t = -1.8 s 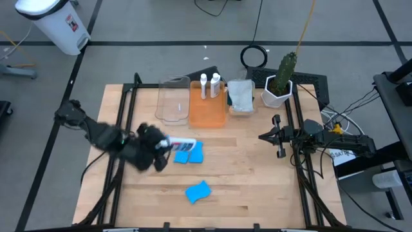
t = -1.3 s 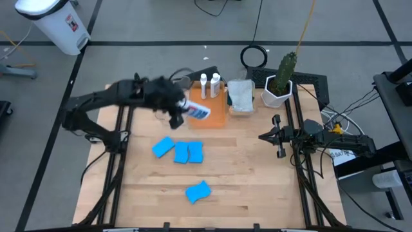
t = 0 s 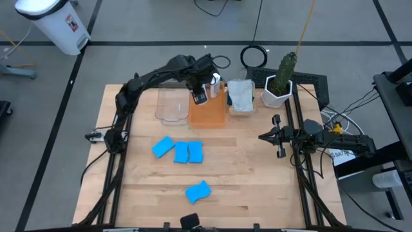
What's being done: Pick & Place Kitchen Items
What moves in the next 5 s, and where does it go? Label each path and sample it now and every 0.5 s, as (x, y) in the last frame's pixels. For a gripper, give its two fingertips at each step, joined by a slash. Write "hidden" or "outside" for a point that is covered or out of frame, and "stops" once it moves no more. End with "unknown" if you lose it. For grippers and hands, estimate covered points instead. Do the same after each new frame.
white bottle with blue label: (202, 92) (202, 91) (203, 92) (209, 94) (209, 93) (209, 95) (209, 98) stops
robot's left gripper: (198, 88)/(200, 93) (197, 85)/(199, 90) (196, 82)/(197, 88) (203, 90)/(205, 95) (204, 86)/(206, 92) (205, 88)/(207, 93) (206, 93)/(207, 98) (206, 92)/(209, 100) (205, 88)/(208, 98) (204, 83)/(207, 93) (200, 77)/(203, 89)

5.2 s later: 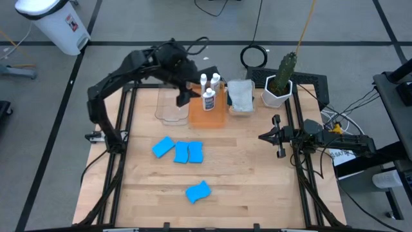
robot's left gripper: (200, 82)/(201, 94) (204, 100)/(203, 112) (204, 115)/(203, 127) (196, 131)/(195, 145) (199, 139)/(197, 151) (201, 134)/(201, 145) (200, 137)/(201, 148) (187, 147)/(190, 157) (164, 144)/(171, 151) (158, 143)/(167, 150) (156, 142)/(166, 154)

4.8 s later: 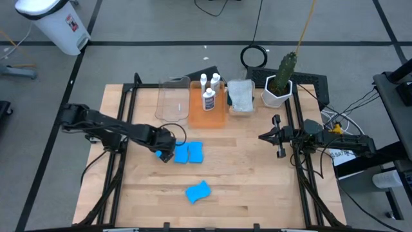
blue sponge: (166, 147) (165, 147) (164, 148) (165, 150) (168, 148) (172, 144) hidden (172, 97) (175, 100) (177, 103) (179, 104)
robot's left gripper: (157, 143)/(166, 153) (157, 142)/(166, 153) (162, 143)/(171, 154) (163, 146)/(170, 153) (170, 151)/(172, 154) (173, 146)/(173, 146) (175, 119)/(175, 119) (175, 96)/(175, 96) (174, 93)/(178, 94) (173, 93)/(182, 98) (186, 121)/(192, 130)

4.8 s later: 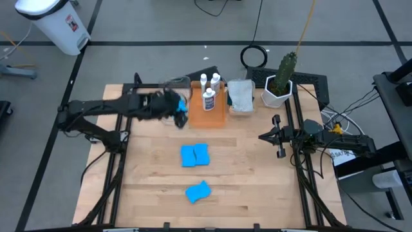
blue sponge: (198, 192) (198, 192) (198, 192) hidden (190, 176) (190, 175) hidden hidden hidden (184, 148) (179, 126)
robot's left gripper: (178, 102)/(186, 109) (195, 153)/(199, 165) (202, 194)/(200, 206) (190, 183)/(190, 193) (189, 168)/(192, 178) (184, 165)/(190, 177) (186, 165)/(192, 178) (186, 169)/(191, 182) (186, 172)/(188, 180) (185, 164)/(187, 169) (180, 126)/(183, 129)

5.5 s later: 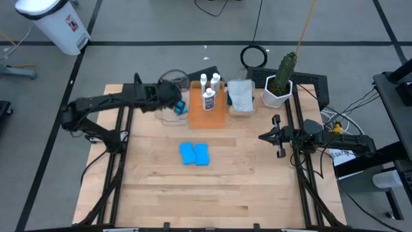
blue sponge: (202, 154) (202, 154) (202, 154) (202, 154) (202, 154) (202, 154) (202, 154) (202, 154) (202, 154) (199, 156) (196, 160)
robot's left gripper: (171, 96)/(174, 98) (175, 91)/(178, 93) (176, 99)/(179, 100) (177, 101)/(181, 104) (173, 96)/(183, 103) (175, 97)/(186, 106) (186, 139)/(198, 146) (184, 150)/(198, 152) (181, 152)/(194, 152) (180, 154)/(194, 155) (174, 156)/(188, 156)

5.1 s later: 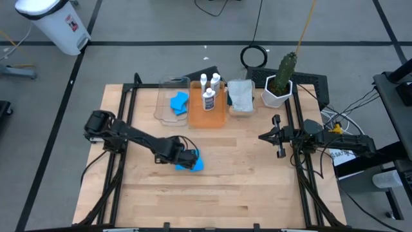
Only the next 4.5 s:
blue sponge: (182, 159) (182, 159) (182, 159) (182, 160) (180, 159) (176, 148) (171, 114) (172, 97) hidden (176, 97)
robot's left gripper: (172, 157)/(186, 156) (172, 155)/(186, 154) (173, 157)/(187, 157) (177, 158)/(189, 159) (178, 157)/(184, 158) (175, 146)/(181, 146) (169, 113)/(174, 113) (170, 90)/(176, 90) (176, 97)/(181, 98) (175, 97)/(185, 98)

